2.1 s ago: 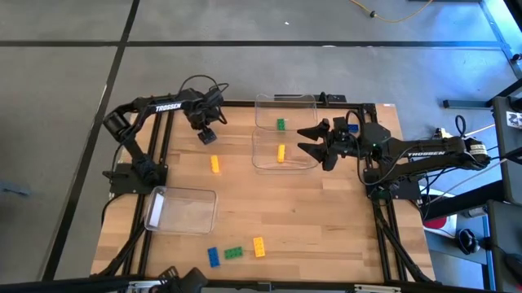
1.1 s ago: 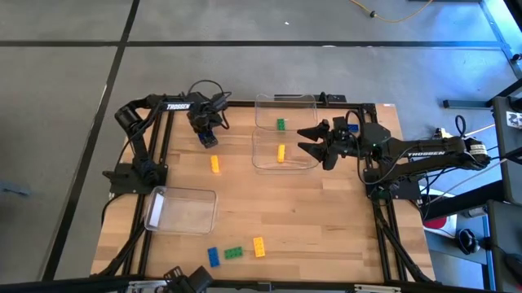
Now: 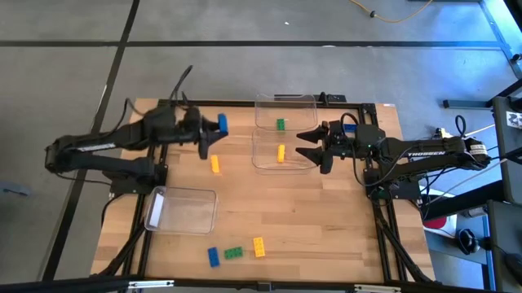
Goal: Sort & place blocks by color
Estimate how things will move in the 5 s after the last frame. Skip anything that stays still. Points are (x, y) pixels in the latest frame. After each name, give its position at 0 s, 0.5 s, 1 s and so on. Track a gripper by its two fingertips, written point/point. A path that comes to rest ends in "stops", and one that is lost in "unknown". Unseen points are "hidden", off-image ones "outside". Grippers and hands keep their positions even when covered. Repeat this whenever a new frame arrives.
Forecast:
blue block: (223, 124) (217, 127) (216, 127) (212, 127) (208, 130) (209, 137) (212, 146) (218, 161) hidden hidden hidden
robot's left gripper: (226, 127)/(228, 132) (222, 130)/(224, 136) (222, 130)/(224, 136) (217, 129)/(218, 135) (215, 132)/(215, 138) (215, 140)/(215, 146) (216, 143)/(216, 150) (223, 166)/(221, 172) (195, 202)/(194, 209) (187, 212)/(186, 219) (182, 209)/(180, 216)

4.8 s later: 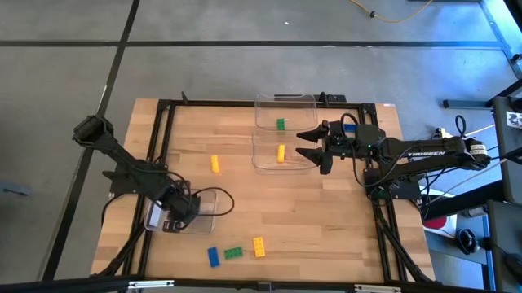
robot's left gripper: (184, 209)/(183, 216) (182, 207)/(180, 216) (179, 208)/(178, 220) (199, 189)/(196, 204) (219, 132)/(224, 146) (228, 135)/(230, 146) (226, 134)/(231, 142) (207, 144)/(220, 148) (204, 157)/(217, 157) (204, 163)/(216, 164) (206, 165)/(210, 166)

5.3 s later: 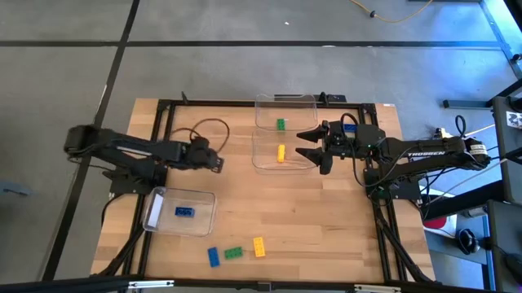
yellow block: hidden (220, 135) (220, 135) (244, 146) (259, 152) (260, 151) (264, 152) (266, 152) (266, 152) (264, 152) (256, 149)
robot's left gripper: (210, 157)/(213, 158) (224, 133)/(225, 136) (225, 133)/(225, 137) (250, 150)/(250, 154) (266, 154)/(266, 158) (264, 150)/(265, 154) (269, 152)/(270, 156) (270, 153)/(270, 157) (270, 153)/(270, 157) (270, 154)/(270, 158) (257, 145)/(257, 149)
robot's right gripper: (296, 149)/(297, 135) (296, 148)/(297, 134) (296, 148)/(297, 134) (278, 150)/(280, 138) (268, 156)/(267, 142) (268, 160)/(267, 147) (268, 158)/(267, 144) (268, 156)/(267, 145) (268, 156)/(267, 145) (268, 158)/(267, 147) (300, 146)/(300, 133)

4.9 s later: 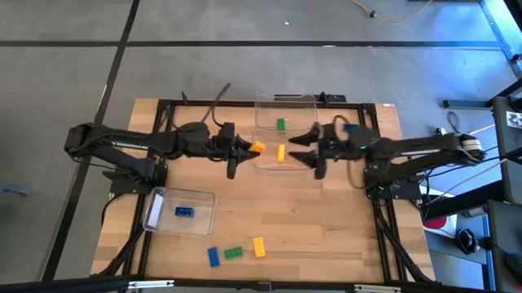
yellow block: (256, 149) (255, 147) (255, 145) (255, 144) (256, 145) (258, 146) (262, 148) (268, 148) (294, 142) (307, 138) hidden
robot's left gripper: (260, 149)/(260, 153) (257, 143)/(257, 147) (259, 144)/(260, 148) (259, 144)/(260, 148) (259, 146)/(259, 150) (266, 148)/(266, 151) (267, 148)/(267, 152) (267, 149)/(267, 154) (235, 129)/(237, 138) (215, 124)/(217, 133) (214, 120)/(216, 129)
robot's right gripper: (290, 153)/(290, 140) (302, 143)/(303, 132) (280, 152)/(280, 143) (280, 151)/(280, 148) (280, 148)/(280, 139) (260, 155)/(261, 139) (259, 151)/(260, 143) (263, 151)/(263, 146) (297, 140)/(298, 135) (305, 135)/(306, 131) (293, 136)/(296, 133)

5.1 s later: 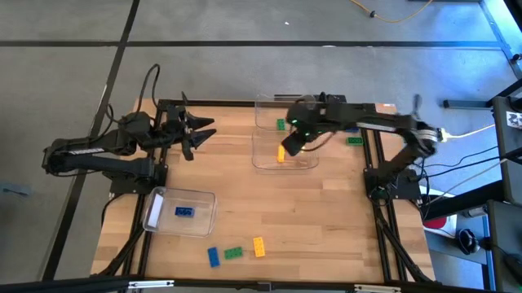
robot's left gripper: (214, 120)/(216, 129) (214, 120)/(216, 130) (214, 120)/(216, 130) (214, 120)/(216, 130) (214, 120)/(216, 130) (215, 120)/(216, 130) (224, 137)/(224, 147) (248, 199)/(243, 212) (263, 241)/(251, 254) (269, 248)/(255, 254) (269, 247)/(255, 252)
robot's right gripper: (294, 141)/(297, 138) (290, 153)/(294, 151) (284, 154)/(293, 150) (289, 151)/(299, 141) (293, 155)/(298, 146) (299, 153)/(300, 139) (299, 153)/(300, 139) (302, 150)/(302, 138) (312, 147)/(310, 133) stops

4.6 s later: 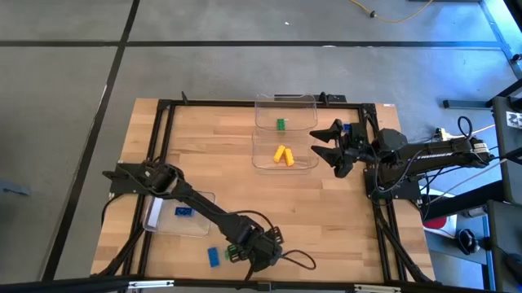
yellow block: hidden hidden hidden (265, 204) (247, 179) (237, 151) (259, 142) (275, 146) (274, 146) (274, 146) (284, 138)
robot's left gripper: (269, 247)/(255, 253) (270, 247)/(256, 252) (269, 242)/(262, 247) (259, 216)/(255, 221) (239, 168)/(239, 176) (229, 149)/(230, 156) (258, 143)/(260, 149) (274, 147)/(275, 153) (274, 150)/(274, 156) (274, 150)/(274, 156) (262, 135)/(264, 146)
robot's right gripper: (312, 147)/(310, 133) (310, 146)/(310, 132) (310, 147)/(309, 133) (309, 148)/(308, 134) (308, 148)/(308, 135) (305, 149)/(304, 138) (282, 157)/(284, 144) (277, 150)/(278, 139) (268, 149)/(269, 141) (268, 150)/(268, 143) (278, 142)/(279, 136)

